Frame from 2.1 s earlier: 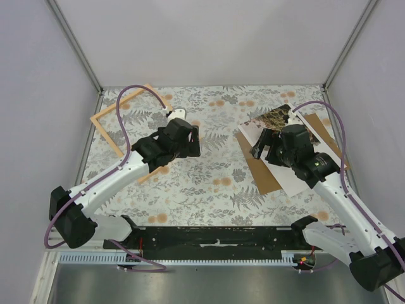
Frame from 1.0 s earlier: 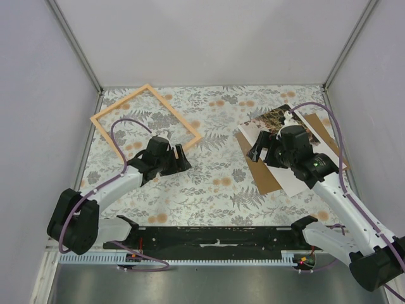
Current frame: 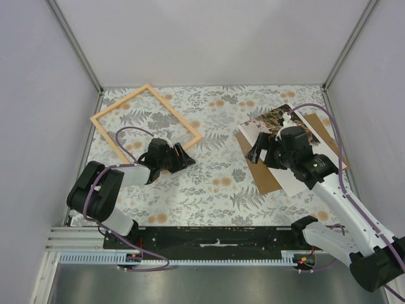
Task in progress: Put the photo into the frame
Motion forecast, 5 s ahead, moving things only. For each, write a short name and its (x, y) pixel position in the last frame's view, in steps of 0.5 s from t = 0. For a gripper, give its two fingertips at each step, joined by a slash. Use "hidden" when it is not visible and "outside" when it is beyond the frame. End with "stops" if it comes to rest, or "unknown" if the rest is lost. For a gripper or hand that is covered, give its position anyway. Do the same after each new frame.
clear plastic pane: (146, 130) (146, 130) (150, 129) (161, 127) (169, 125) (173, 125) (177, 125) (182, 128) (183, 128) (190, 126) (221, 116)
robot's left gripper: (187, 165)/(195, 162) (192, 163)/(192, 163) (193, 156)/(193, 156) (192, 150)/(192, 150) (191, 149)/(191, 149) (189, 150)/(189, 150) (186, 154)/(186, 154) (189, 162)/(189, 162) (190, 162)/(190, 162) (184, 169)/(191, 161) (155, 157)/(165, 148)
robot's right gripper: (247, 155)/(266, 160) (245, 158)/(263, 164) (238, 158)/(250, 170) (227, 151)/(235, 166) (220, 134)/(226, 151) (218, 130)/(223, 144) (215, 125)/(219, 134) (215, 130)/(217, 134) (215, 128)/(215, 128) (217, 120)/(217, 120) (243, 113)/(243, 113)

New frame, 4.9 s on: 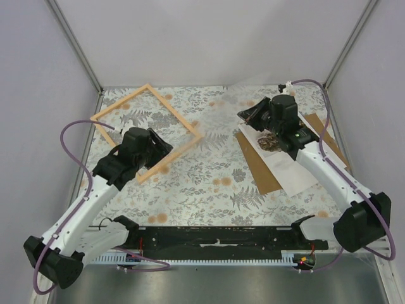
light wooden picture frame: (146, 130) (146, 130) (146, 130) (146, 130) (146, 130) (146, 129) (156, 126) (196, 120) (224, 121) (233, 123) (234, 125)
clear plastic pane: (218, 117) (242, 109) (255, 115) (262, 125) (265, 128) (267, 129) (266, 128) (263, 125) (261, 121) (250, 120) (241, 122)
robot's left gripper: (160, 156)/(171, 147) (121, 161)/(128, 152) (130, 155)/(138, 148) (168, 129)/(176, 123) (178, 127)/(185, 121) (182, 125)/(184, 124) (195, 125)/(196, 125) (225, 119)/(226, 118) (243, 125)/(244, 124) (247, 121)/(248, 121) (247, 122)/(247, 121)
robot's right gripper: (239, 114)/(239, 114) (248, 109)/(248, 109) (262, 111)/(262, 111) (275, 119)/(275, 119) (281, 124)/(281, 124) (282, 124)/(282, 124) (285, 122)/(285, 122) (278, 117)/(278, 117) (276, 112)/(276, 112) (265, 104)/(265, 104) (255, 105)/(255, 105)

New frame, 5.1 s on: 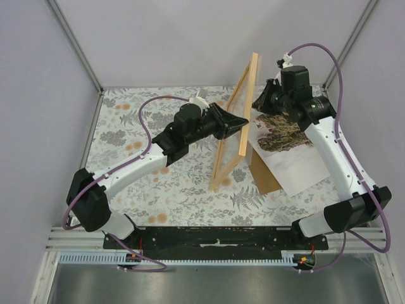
light wooden picture frame: (234, 125) (230, 123) (226, 121) (218, 120) (208, 120) (204, 119) (216, 114) (221, 128) (223, 149) (220, 159) (220, 160)
clear plastic pane: (239, 122) (235, 121) (230, 121) (226, 121) (227, 121) (241, 115) (271, 99) (273, 99) (266, 104) (253, 113) (231, 131)
robot's left gripper: (246, 123)/(247, 121) (242, 121)/(248, 114) (232, 124)/(241, 120) (219, 120)/(230, 119) (199, 120)/(202, 120) (177, 123)/(181, 122) (185, 118)/(188, 116) (197, 142)/(198, 140) (190, 164)/(195, 160) (175, 177)/(187, 170) (154, 153)/(169, 145)
robot's right gripper: (253, 105)/(253, 105) (246, 104)/(246, 104) (239, 102)/(239, 102) (233, 102)/(233, 102) (234, 102)/(234, 102) (254, 85)/(254, 85) (294, 75)/(294, 75) (301, 77)/(301, 77) (279, 86)/(279, 86) (263, 92)/(263, 92) (238, 98)/(238, 98)

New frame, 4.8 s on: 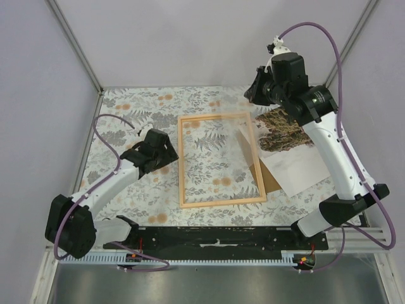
clear plastic pane: (236, 125) (220, 143) (218, 151) (217, 153) (218, 156) (219, 158) stops
robot's left gripper: (161, 163)/(175, 155) (151, 151)/(165, 142) (160, 156)/(172, 148) (158, 158)/(171, 149) (160, 160)/(172, 152) (166, 162)/(178, 155) (167, 163)/(178, 156) (168, 159)/(179, 153) stops
robot's right gripper: (246, 94)/(246, 94) (233, 114)/(233, 114) (234, 121)/(234, 121) (229, 124)/(229, 124) (230, 130)/(230, 130) (231, 145)/(231, 145) (229, 156)/(230, 156) (225, 161)/(227, 163) (223, 162)/(225, 163) (220, 161)/(222, 162) (220, 163)/(220, 163)

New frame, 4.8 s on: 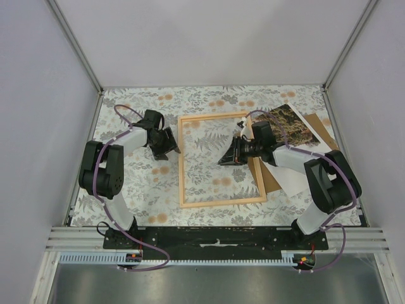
robot's left gripper: (169, 159)/(180, 152) (167, 156)/(179, 150) (161, 155)/(174, 149) (159, 160)/(171, 155) (162, 161)/(174, 155) (163, 161)/(176, 155) (163, 161)/(176, 155) (165, 161)/(176, 155) (171, 165)/(181, 160) (174, 165)/(181, 162) (179, 165)/(182, 164)
robot's right gripper: (219, 163)/(220, 163) (223, 157)/(223, 157) (231, 148)/(231, 148) (235, 145)/(235, 145) (236, 146)/(236, 146) stops

